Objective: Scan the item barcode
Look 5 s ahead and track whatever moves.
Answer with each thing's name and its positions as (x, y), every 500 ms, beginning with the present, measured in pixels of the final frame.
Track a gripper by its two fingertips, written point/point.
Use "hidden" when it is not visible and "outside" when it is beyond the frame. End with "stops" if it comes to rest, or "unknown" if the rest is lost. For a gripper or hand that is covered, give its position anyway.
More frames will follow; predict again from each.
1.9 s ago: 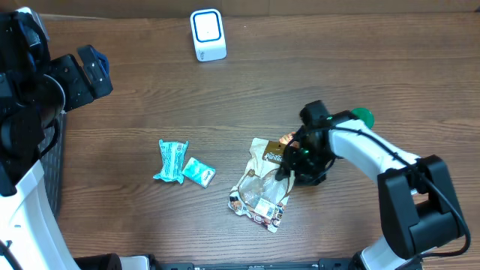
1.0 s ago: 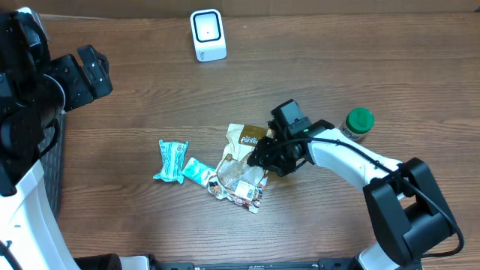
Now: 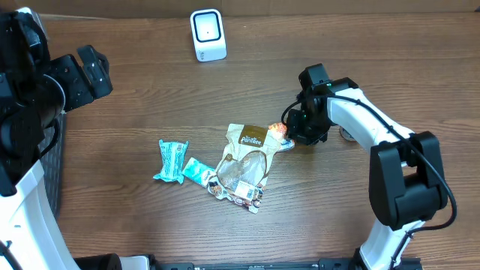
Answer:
small orange packet: (281, 137) (287, 138) (296, 132) (295, 122) (295, 124) (295, 124) (292, 124) (290, 127) (283, 65) (291, 45) (277, 54)
robot's right gripper: (287, 139)/(296, 141) (290, 144)/(290, 144) (311, 137)/(311, 137) (302, 125)/(302, 125) (297, 130)/(304, 130) (298, 132)/(306, 134) (295, 132)/(300, 134) (294, 136)/(294, 136) (287, 80)/(287, 80) (295, 62)/(295, 62) (284, 67)/(284, 67)

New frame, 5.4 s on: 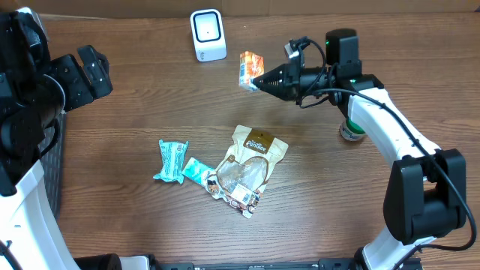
small orange packet: (251, 71) (251, 35) hidden (212, 18) hidden hidden hidden (325, 123) (330, 124) (343, 125) (359, 124)
jar with green lid: (357, 124) (357, 124) (357, 124) (357, 124) (357, 124) (357, 124) (357, 124) (357, 124) (358, 124) (367, 125) (383, 127)
robot's right gripper: (256, 85)/(256, 85) (250, 36)/(250, 36) (210, 9)/(211, 9) (218, 20)/(218, 20) (214, 21)/(214, 21) (213, 28)/(213, 28) (248, 47)/(248, 47) (318, 107)/(318, 107) (338, 131)/(338, 131) (351, 129)/(351, 129) (354, 128)/(373, 131)

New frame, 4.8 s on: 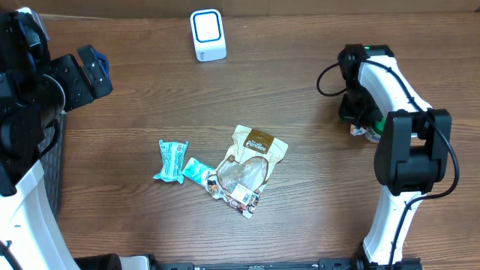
beige and brown snack pouch: (246, 171) (246, 171) (246, 171) (246, 171) (246, 171) (246, 171) (248, 171) (253, 169) (269, 156) (279, 148) (275, 147)
robot's right gripper: (364, 129)/(364, 129) (345, 130)/(368, 133) (337, 99)/(361, 103) (320, 105)/(340, 109) (270, 144)/(283, 145) (245, 162)/(257, 162) (244, 163)/(249, 163) (258, 165)/(264, 165) (274, 141)/(280, 142) (293, 142)/(300, 143) (303, 171)/(309, 171)

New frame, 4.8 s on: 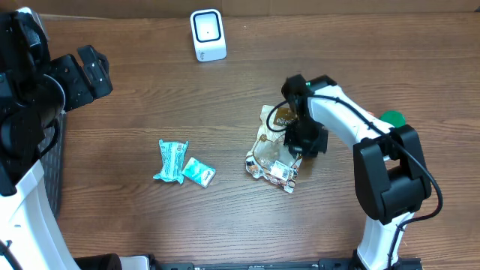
beige and brown snack pouch: (279, 148) (270, 147) (260, 136) (257, 130) (256, 135) (254, 139) stops
robot's left gripper: (43, 87)/(98, 65) (43, 87)/(98, 65) (43, 87)/(98, 65) (43, 87)/(98, 65) (43, 88)/(98, 65) (43, 88)/(98, 65) (43, 87)/(98, 65) (43, 88)/(98, 65) (43, 88)/(98, 65) (45, 86)/(99, 63) (125, 81)/(125, 81)
robot's right gripper: (298, 160)/(305, 161) (293, 176)/(298, 177) (244, 154)/(250, 154) (258, 96)/(265, 97) (286, 105)/(292, 106) (288, 140)/(295, 141) (274, 154)/(281, 154) (304, 118)/(317, 120) (287, 120)/(304, 120) (283, 121)/(299, 122) (282, 121)/(298, 122)

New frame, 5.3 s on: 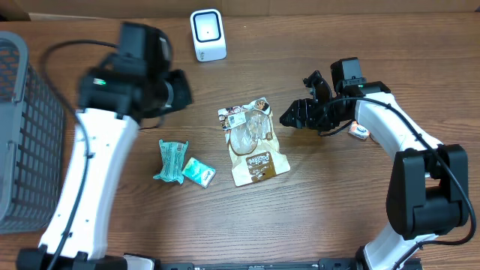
robot's left gripper: (185, 96)/(185, 96) (223, 129)/(223, 129) (230, 140)/(230, 140) (231, 141)/(231, 141) (234, 146)/(234, 146) stops
robot's right gripper: (282, 121)/(298, 122) (282, 121)/(298, 123) (282, 122)/(298, 124) (282, 123)/(299, 125) (283, 123)/(299, 125) (283, 123)/(299, 125) (283, 123)/(299, 125) (284, 121)/(296, 122) (280, 128)/(290, 130) (267, 135)/(276, 138) (247, 145)/(252, 146)

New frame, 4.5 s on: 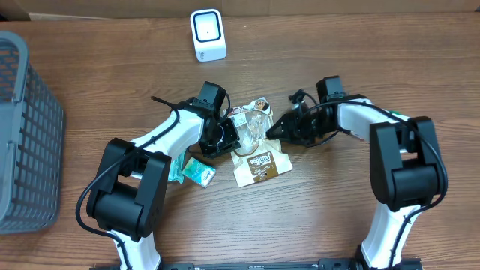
beige and brown snack pouch: (255, 142) (249, 143) (254, 140) (260, 129) (261, 121) (265, 106) (259, 35) (246, 31) (234, 27) (227, 24) (229, 35)
robot's left gripper: (234, 148)/(234, 148) (234, 148)/(234, 148) (233, 147)/(233, 147) (190, 92)/(190, 92) (114, 82)/(129, 74) (91, 88)/(129, 71) (71, 92)/(114, 76) stops
robot's right gripper: (267, 135)/(276, 138) (247, 145)/(252, 146) (259, 141)/(259, 141) (263, 130)/(263, 130) (264, 126)/(264, 126) (266, 118)/(266, 118) (257, 23)/(257, 23) (245, 11)/(245, 11) (242, 23)/(242, 22) (239, 22)/(239, 22) (240, 31)/(240, 31)

